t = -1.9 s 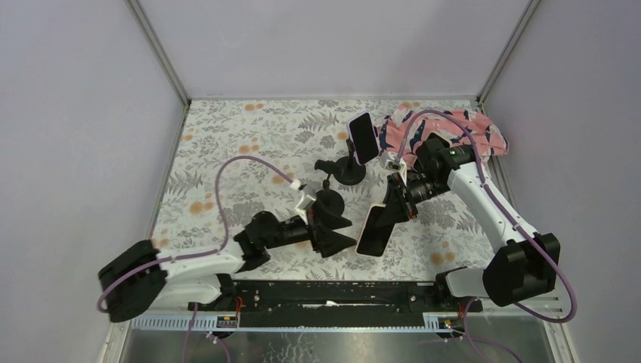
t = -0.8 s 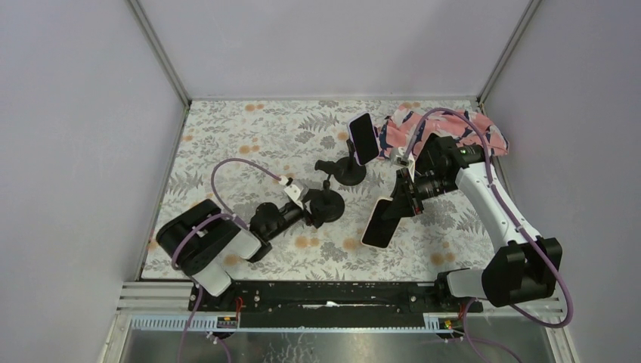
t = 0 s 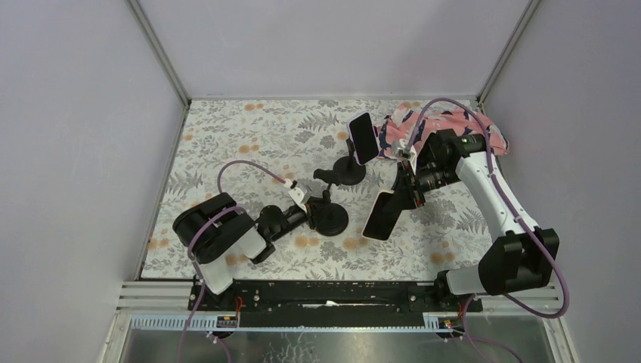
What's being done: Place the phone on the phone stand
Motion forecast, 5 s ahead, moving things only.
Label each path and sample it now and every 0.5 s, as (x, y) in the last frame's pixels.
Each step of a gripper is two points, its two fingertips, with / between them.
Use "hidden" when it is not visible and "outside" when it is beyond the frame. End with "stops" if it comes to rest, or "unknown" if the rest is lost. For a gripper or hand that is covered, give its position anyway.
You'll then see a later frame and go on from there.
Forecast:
black phone with cream case: (383, 216) (369, 196) (354, 178) (347, 184) (342, 192) (347, 198) (357, 204) (362, 207) (362, 207) (361, 206) (350, 201)
black phone stand with round base: (330, 204) (337, 212) (342, 219) stops
robot's left gripper: (333, 200)/(335, 202) (339, 215)/(348, 226) (321, 212)/(332, 228) (311, 209)/(321, 221) (315, 195)/(320, 200) (322, 188)/(329, 195) (330, 190)/(338, 194) (327, 189)/(336, 193) (329, 190)/(336, 193) stops
robot's right gripper: (382, 209)/(382, 207) (370, 187)/(370, 184) (353, 172)/(353, 170) (339, 175)/(338, 172) (338, 187)/(336, 185) (346, 201)/(345, 199) (360, 202)/(359, 200) stops

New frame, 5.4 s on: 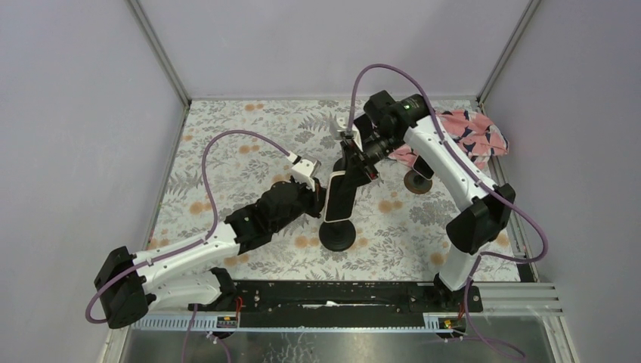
black phone with cream case: (340, 197) (338, 205) (335, 214) (338, 210) (343, 204) (347, 200) (352, 199) (354, 198) (355, 196) stops
black phone stand with round base: (338, 221) (340, 223) (343, 224) (346, 223) (349, 220) stops
robot's left gripper: (333, 193)/(333, 193) (334, 195)/(334, 195) (335, 196)/(335, 196) (337, 197)/(337, 197) (339, 194)/(339, 194) (345, 190)/(345, 190) (348, 188)/(348, 188) stops
robot's right gripper: (338, 191)/(336, 189) (329, 199)/(327, 197) (330, 211)/(328, 208) (336, 206)/(335, 203) (341, 198)/(340, 196) (348, 194)/(347, 192) (354, 193)/(354, 191) (357, 192)/(356, 190) (360, 191)/(359, 189) (362, 190)/(362, 188) (364, 189)/(365, 187)

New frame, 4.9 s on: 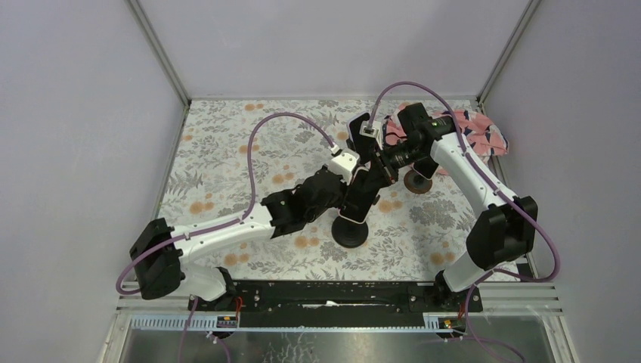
black phone with cream case: (360, 195) (360, 195) (361, 196) (360, 195) (361, 195) (366, 195) (369, 194) stops

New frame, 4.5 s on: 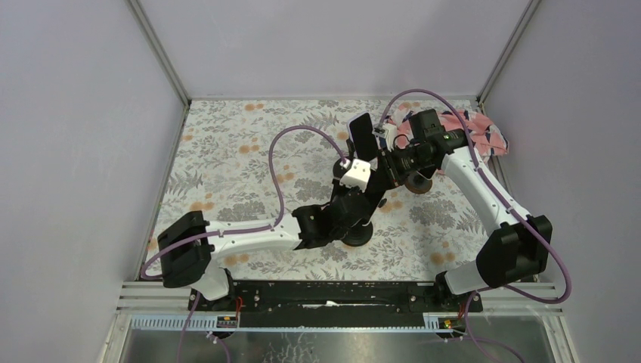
black phone with cream case: (372, 196) (372, 195) (375, 196) (386, 202) (392, 205) (394, 205) (396, 205) (398, 205) (395, 213) (387, 227) (379, 230)
black phone stand with round base: (359, 218) (359, 218) (359, 218) (360, 218) (361, 218) (361, 218) (376, 209) (405, 194) (419, 187) stops
robot's left gripper: (353, 186)/(353, 186) (353, 185)/(353, 185) (353, 186)/(353, 186) (351, 187)/(351, 187) (351, 187)/(351, 188) (350, 188)/(351, 188) (351, 189)/(353, 190) (354, 202)/(354, 202) (326, 203)/(334, 206) (328, 221)/(347, 232) (326, 235)/(343, 250)
robot's right gripper: (371, 191)/(372, 190) (371, 191)/(372, 190) (371, 190)/(372, 189) (371, 190)/(373, 189) (371, 191)/(372, 190) (371, 191)/(372, 190) (371, 193)/(373, 192) (397, 201)/(399, 200) (394, 201)/(396, 200) (389, 220)/(390, 218) (377, 226)/(378, 223)

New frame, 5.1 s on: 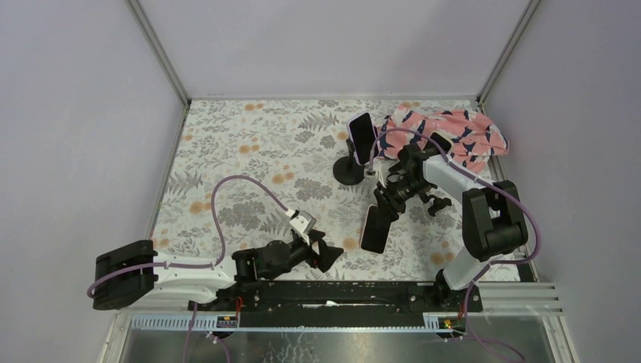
black phone stand with round base: (419, 187) (419, 187) (419, 185) (419, 184) (417, 184) (415, 186) (409, 190) (375, 205) (344, 213) (339, 213) (333, 216)
robot's left gripper: (327, 235)/(344, 250) (332, 233)/(349, 249) (331, 230)/(348, 247) (328, 229)/(345, 246) (328, 230)/(345, 248) (328, 231)/(345, 248) (328, 228)/(345, 247) (335, 222)/(350, 250) (348, 206)/(359, 228) (344, 206)/(349, 217) (337, 207)/(339, 209)
robot's right gripper: (375, 226)/(377, 222) (383, 212)/(390, 198) (409, 204)/(423, 190) (428, 205)/(439, 197) (426, 203)/(435, 193) (432, 198)/(432, 198) (432, 197)/(432, 197) (393, 208)/(393, 208) (362, 210)/(362, 210) (359, 209)/(359, 209) (350, 195)/(350, 195)

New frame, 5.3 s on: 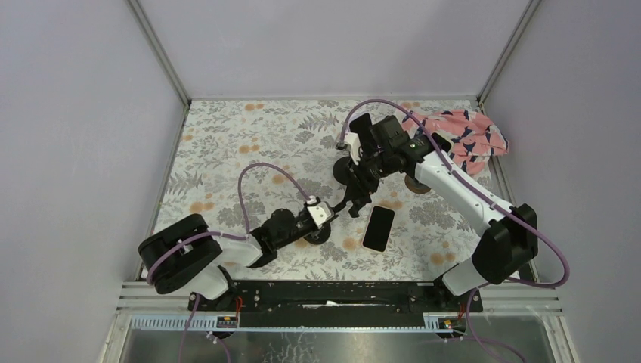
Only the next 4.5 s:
robot's left gripper: (336, 208)/(338, 211) (332, 204)/(334, 207) (338, 204)/(340, 207) (340, 205)/(341, 208) (339, 203)/(340, 206) (329, 200)/(334, 212) (312, 200)/(319, 211) (320, 203)/(327, 213) (338, 201)/(339, 203) (330, 197)/(333, 204)
robot's right gripper: (345, 200)/(347, 194) (363, 192)/(367, 169) (354, 209)/(351, 184) (350, 200)/(349, 194) (342, 198)/(343, 194) (335, 187)/(341, 175) (373, 190)/(380, 173) (377, 211)/(385, 192) stops

